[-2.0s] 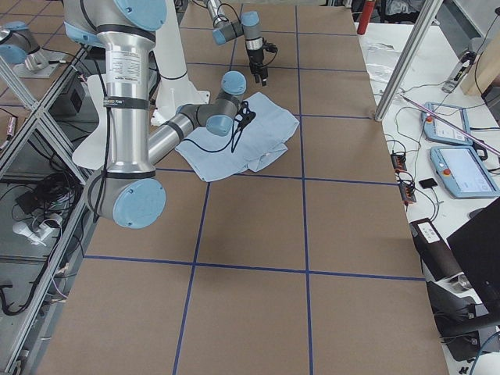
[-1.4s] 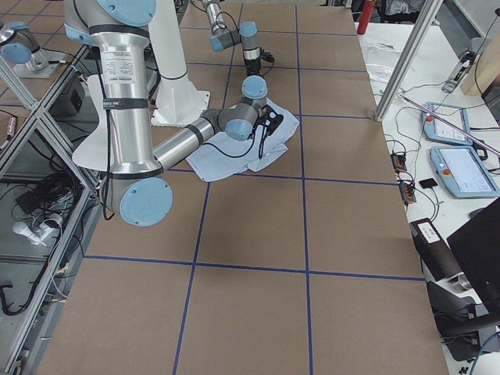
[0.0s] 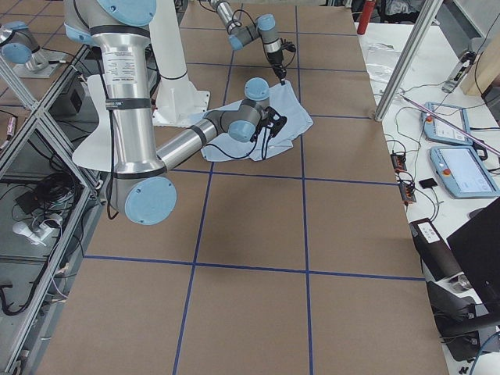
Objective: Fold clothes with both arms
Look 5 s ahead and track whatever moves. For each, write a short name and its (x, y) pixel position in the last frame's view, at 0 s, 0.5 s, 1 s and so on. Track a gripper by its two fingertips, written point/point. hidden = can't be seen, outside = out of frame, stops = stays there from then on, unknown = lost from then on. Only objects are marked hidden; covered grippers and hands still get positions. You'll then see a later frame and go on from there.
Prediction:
light blue shirt: (258, 127) (265, 122) (272, 118) (279, 113) stops
robot's left gripper: (283, 85)/(283, 86) (322, 84)/(322, 85) (317, 74)/(321, 76) (303, 59)/(308, 60) stops
robot's right gripper: (268, 125)/(256, 140) (267, 123)/(255, 138) (258, 113)/(246, 127) (244, 112)/(230, 122) (242, 116)/(228, 124) (240, 119)/(225, 127) (238, 120)/(224, 128) (236, 122)/(226, 127) (230, 123)/(230, 123) (230, 122)/(226, 125) (233, 120)/(221, 127)

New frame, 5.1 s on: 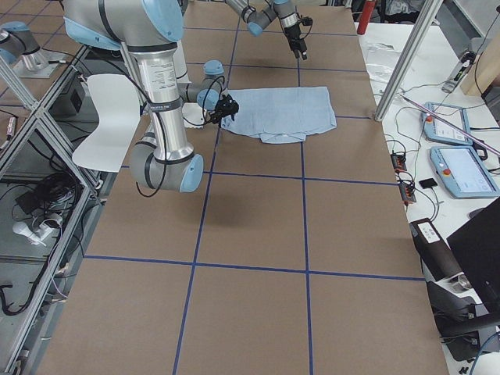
robot's left gripper: (299, 59)/(305, 60) (299, 59)/(305, 61) (299, 59)/(305, 61) (299, 59)/(305, 61) (285, 67)/(293, 67) (248, 79)/(257, 79) (228, 87)/(236, 89) (225, 90)/(231, 92) (227, 92)/(229, 92) (227, 90)/(227, 90) (224, 69)/(224, 69)
robot's right gripper: (233, 121)/(221, 127) (233, 123)/(222, 128) (230, 125)/(223, 128) (227, 126)/(227, 126) (229, 121)/(229, 122) (229, 121)/(229, 121) (229, 121)/(228, 121) (228, 121)/(228, 121) (229, 120)/(228, 121) (229, 119)/(228, 119) (228, 109)/(227, 109)

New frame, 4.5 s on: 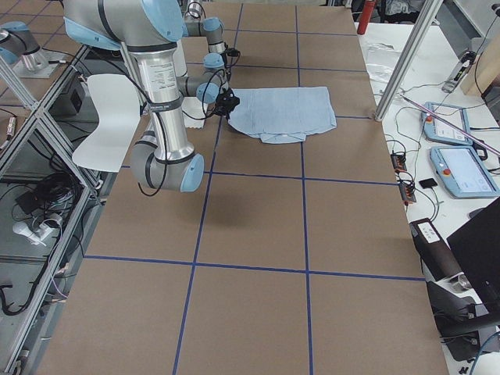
light blue shirt: (280, 113) (283, 112) (285, 112) (287, 111) (290, 111) (294, 111) stops
robot's left gripper: (227, 90)/(227, 90) (224, 68)/(224, 68) (249, 58)/(249, 58) (277, 61)/(277, 61) (300, 69)/(300, 69) (313, 76)/(313, 76) (316, 77)/(321, 78) (313, 72)/(320, 74) (305, 50)/(306, 54) (302, 19)/(297, 25) outside
robot's right gripper: (229, 119)/(228, 119) (228, 109)/(227, 109) (249, 99)/(248, 99) (280, 98)/(280, 98) (303, 105)/(303, 105) (317, 109)/(316, 110) (331, 109)/(327, 112) (343, 105)/(333, 116) (343, 131)/(337, 146) (334, 168)/(335, 188) (291, 212)/(293, 237)

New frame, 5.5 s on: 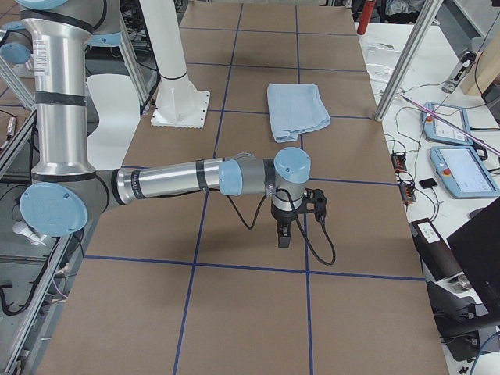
robot's right gripper: (281, 218)/(282, 244) (278, 217)/(278, 243) (269, 225)/(268, 251) (267, 231)/(264, 257) (266, 239)/(263, 266) (265, 242)/(262, 268) (270, 236)/(267, 262) (270, 233)/(268, 259) (274, 228)/(273, 254) (277, 227)/(277, 253) (280, 230)/(280, 256)

